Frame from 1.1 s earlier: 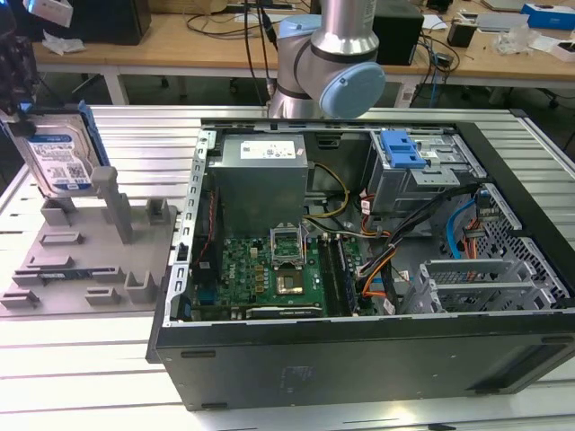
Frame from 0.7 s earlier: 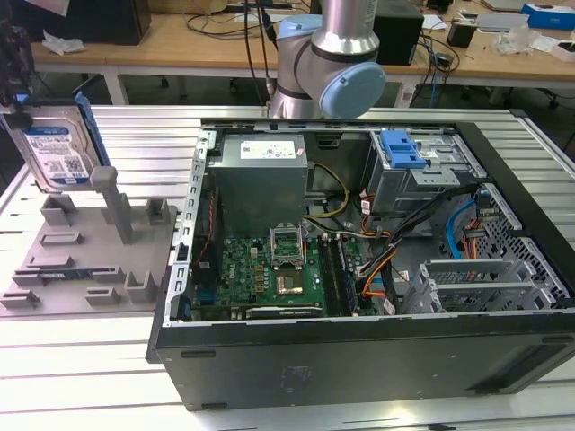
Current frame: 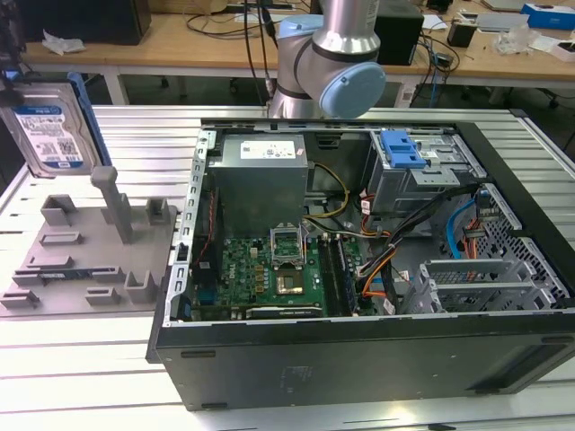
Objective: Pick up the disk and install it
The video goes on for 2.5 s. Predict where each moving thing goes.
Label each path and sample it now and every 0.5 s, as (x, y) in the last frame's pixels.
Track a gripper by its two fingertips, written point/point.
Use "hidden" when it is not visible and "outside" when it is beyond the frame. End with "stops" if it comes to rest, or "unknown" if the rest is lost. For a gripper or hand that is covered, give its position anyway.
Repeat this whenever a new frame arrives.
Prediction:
hard disk in blue caddy: (55, 128) (49, 110) (43, 91) (36, 71) (34, 66) (34, 66)
gripper: (19, 103)/(10, 114) (11, 83)/(1, 94) (2, 63)/outside outside outside outside

